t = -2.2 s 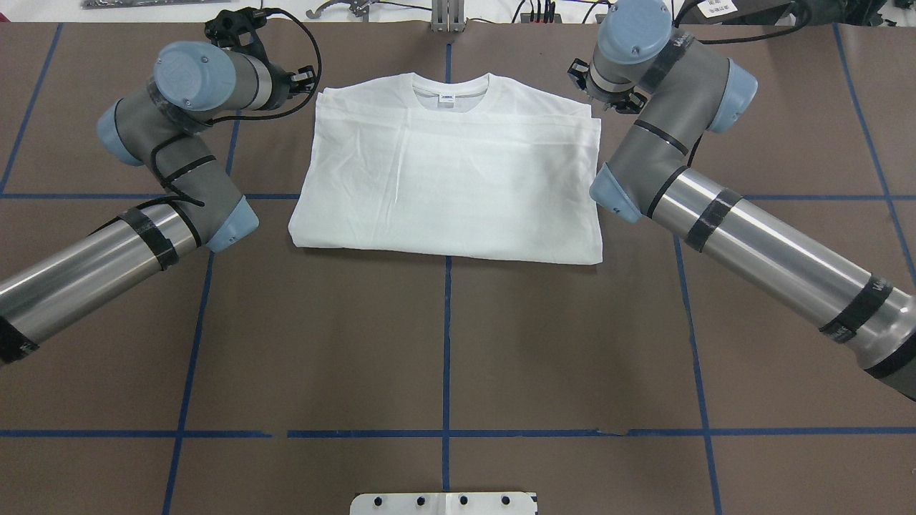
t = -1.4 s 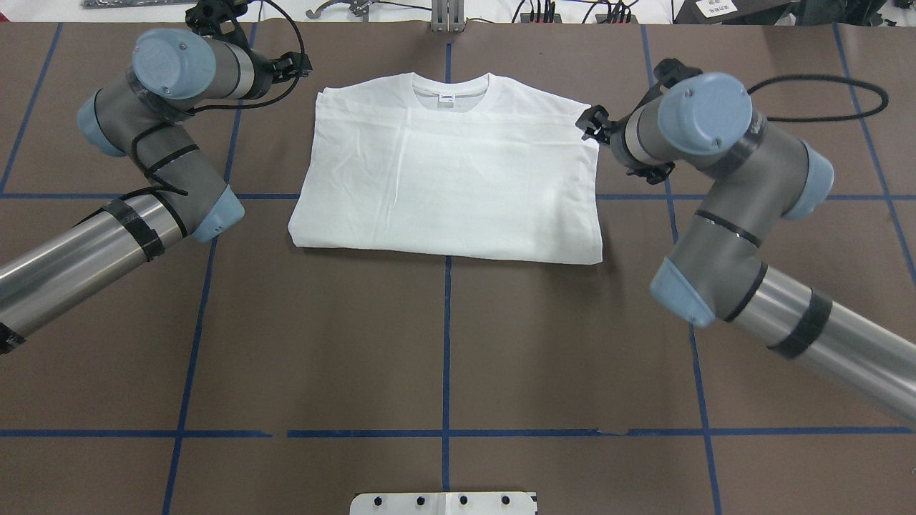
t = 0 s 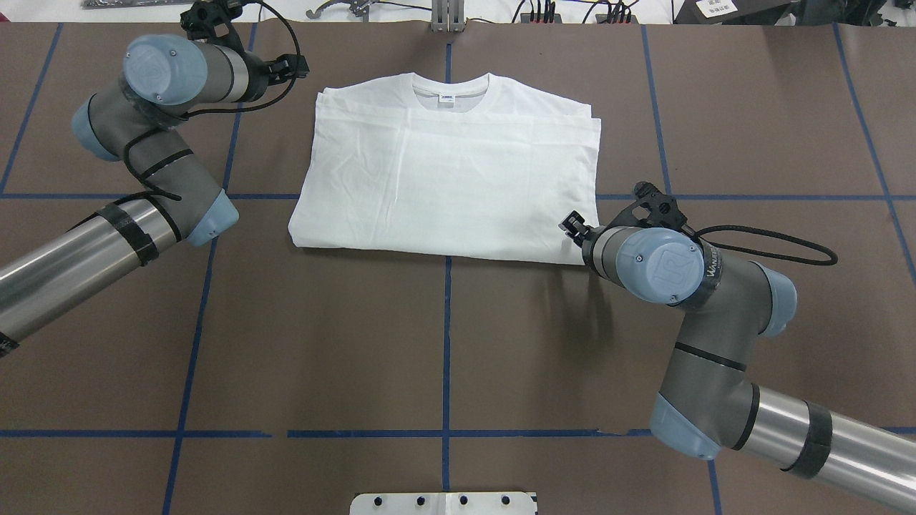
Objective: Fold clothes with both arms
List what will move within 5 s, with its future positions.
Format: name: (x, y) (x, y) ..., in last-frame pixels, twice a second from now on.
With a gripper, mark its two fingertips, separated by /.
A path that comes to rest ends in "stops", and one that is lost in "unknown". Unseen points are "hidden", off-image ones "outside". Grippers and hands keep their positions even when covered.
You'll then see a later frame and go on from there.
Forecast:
white T-shirt: (449, 172) (449, 172) (449, 172) (449, 172) (449, 172) (449, 172) (456, 179) (485, 217) (520, 279) (536, 316) (542, 333)
robot's left gripper: (259, 86)/(303, 72) (260, 86)/(304, 71) (260, 86)/(303, 71) (260, 87)/(304, 72) (260, 86)/(304, 71) (261, 85)/(305, 70) (262, 84)/(306, 69) (287, 92)/(330, 77) (314, 154)/(356, 136) (343, 214)/(387, 194) (349, 261)/(396, 237)
robot's right gripper: (571, 232)/(599, 258) (571, 240)/(595, 263) (573, 240)/(600, 267) (574, 244)/(600, 269) (576, 245)/(601, 270) (580, 247)/(594, 263) (586, 253)/(587, 254) (601, 327)/(602, 329) (608, 466)/(610, 467) outside (578, 433)/(635, 472)

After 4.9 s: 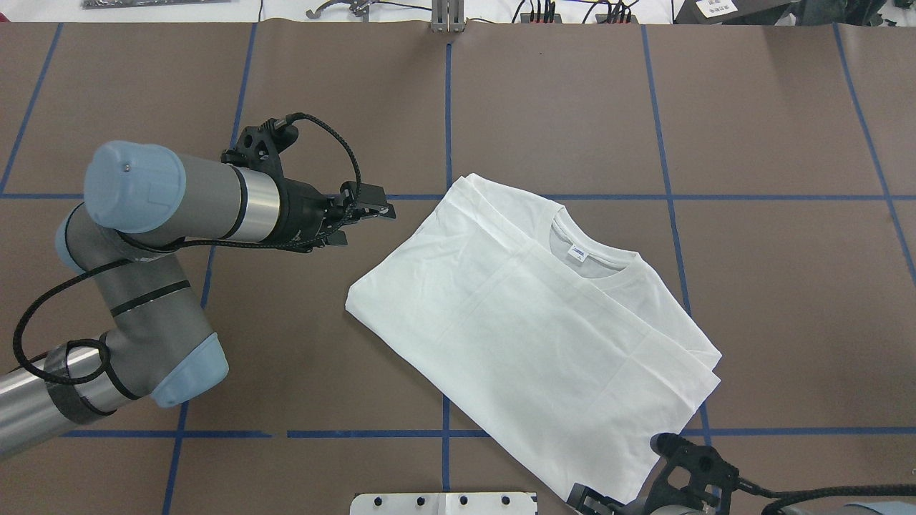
white T-shirt: (542, 333) (542, 333) (542, 333) (542, 333) (542, 333) (540, 333) (490, 308) (461, 273) (439, 243) stops
robot's left gripper: (349, 253)/(395, 229) (346, 302)/(394, 282) (348, 323)/(391, 306) (347, 324)/(386, 309) (350, 323)/(383, 310) (361, 308)/(367, 306) (336, 231)/(336, 231) (340, 126)/(340, 126) (332, 97)/(356, 91) (309, 93)/(344, 83) (296, 96)/(330, 86)
robot's right gripper: (579, 455)/(635, 492) (567, 328)/(619, 369) (560, 297)/(609, 338) (557, 295)/(606, 336) (558, 294)/(607, 334) (560, 289)/(609, 330) (563, 283)/(611, 325) (565, 273)/(612, 315) (530, 280)/(576, 319) (504, 318)/(549, 356) (504, 332)/(548, 367)

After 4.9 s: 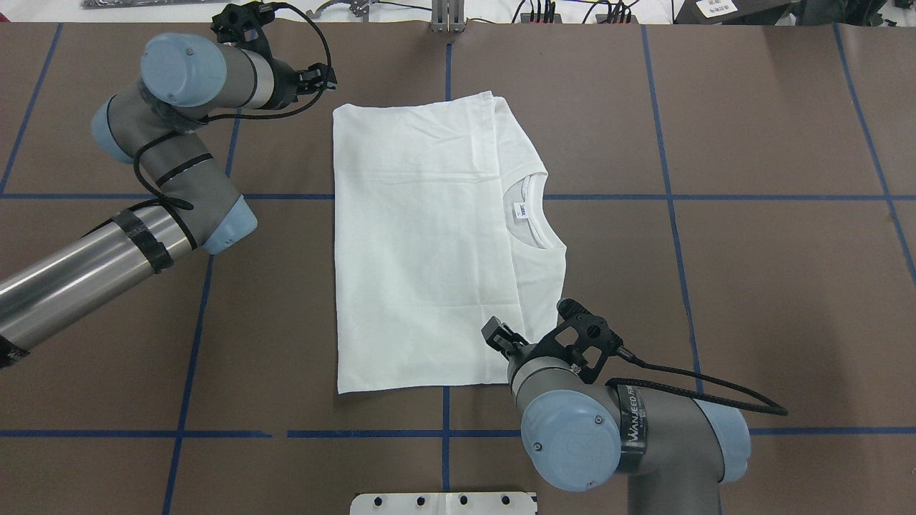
robot's left gripper: (298, 95)/(332, 85) (295, 105)/(330, 95) (295, 109)/(329, 100) (293, 112)/(327, 102) (291, 113)/(324, 104) (288, 116)/(321, 106) (285, 119)/(319, 110) (285, 120)/(319, 111) (287, 120)/(320, 111) (282, 123)/(316, 113) (278, 126)/(312, 117)
robot's right gripper: (503, 330)/(547, 366) (506, 345)/(545, 376) (512, 350)/(549, 378) (515, 352)/(549, 377) (517, 353)/(547, 375) (519, 355)/(544, 374) (516, 349)/(547, 371) (516, 346)/(551, 370) (519, 346)/(550, 367) (526, 351)/(538, 360) (523, 352)/(527, 355)

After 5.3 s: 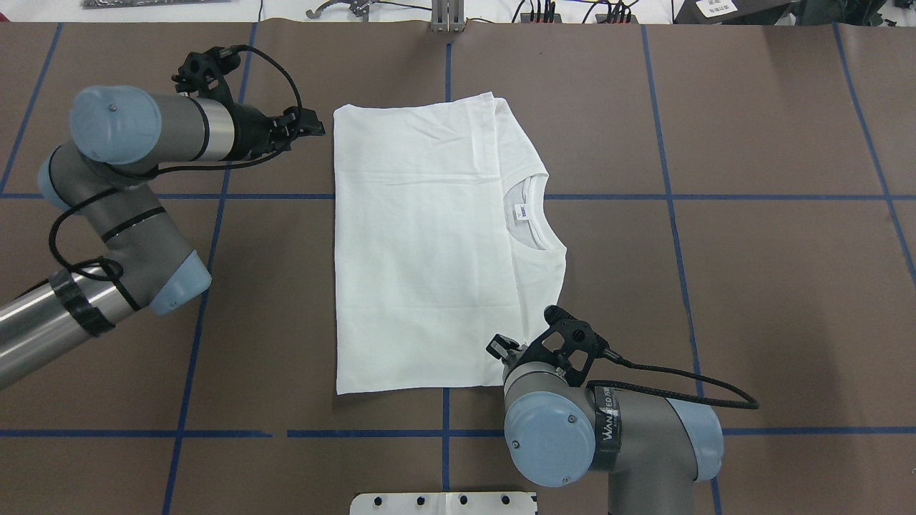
white T-shirt: (439, 245) (440, 250) (440, 255) (441, 257) (441, 257) (441, 257) (442, 264) (445, 289) (447, 306) (447, 282) (447, 260)
robot's left gripper: (292, 144)/(323, 131) (324, 262)/(354, 242) (336, 346)/(366, 321) (322, 373)/(353, 348) (322, 394)/(354, 370) (323, 398)/(350, 378) (339, 388)/(340, 387) (356, 407)/(358, 406) (359, 418)/(360, 417) (362, 349)/(364, 348) (358, 264)/(359, 263)
robot's right gripper: (523, 352)/(527, 355) (518, 362)/(522, 364) (516, 371)/(521, 373) (518, 371)/(522, 374) (518, 371)/(522, 374) (517, 371)/(521, 374) (517, 371)/(521, 373) (521, 394)/(525, 397) (532, 403)/(537, 406) (528, 333)/(532, 336) (528, 268)/(532, 271)

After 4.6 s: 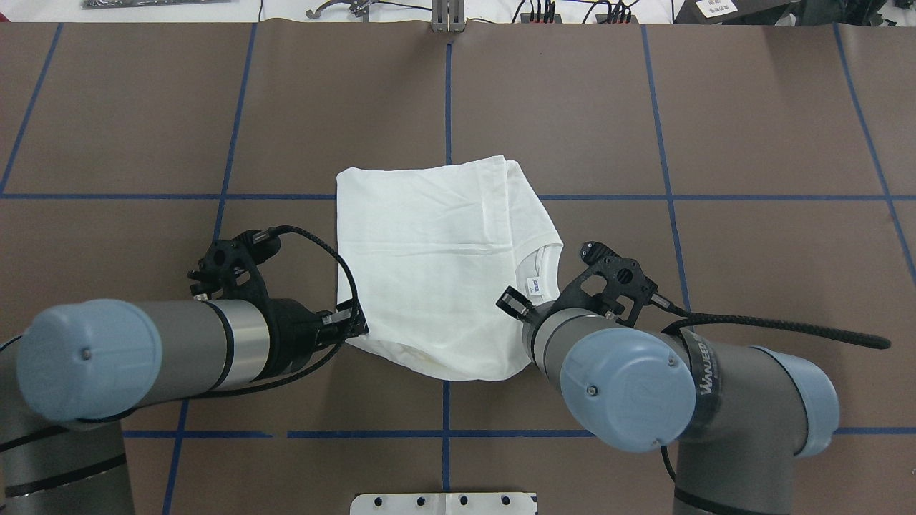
white T-shirt: (447, 269) (447, 256) (451, 248) (450, 235) (446, 221) stops
robot's left gripper: (362, 324)/(363, 324) (359, 250)/(361, 249) (357, 214)/(358, 213) (346, 191)/(347, 190) (337, 169)/(339, 168) (294, 142)/(326, 130) (227, 122)/(273, 115) (54, 103)/(105, 114) outside outside outside
robot's right gripper: (529, 313)/(533, 316) (529, 252)/(534, 254) (518, 205)/(522, 207) (505, 173)/(509, 175) (503, 149)/(509, 153) (531, 104)/(574, 123) (617, 117)/(667, 129) (780, 120)/(830, 125) outside outside outside

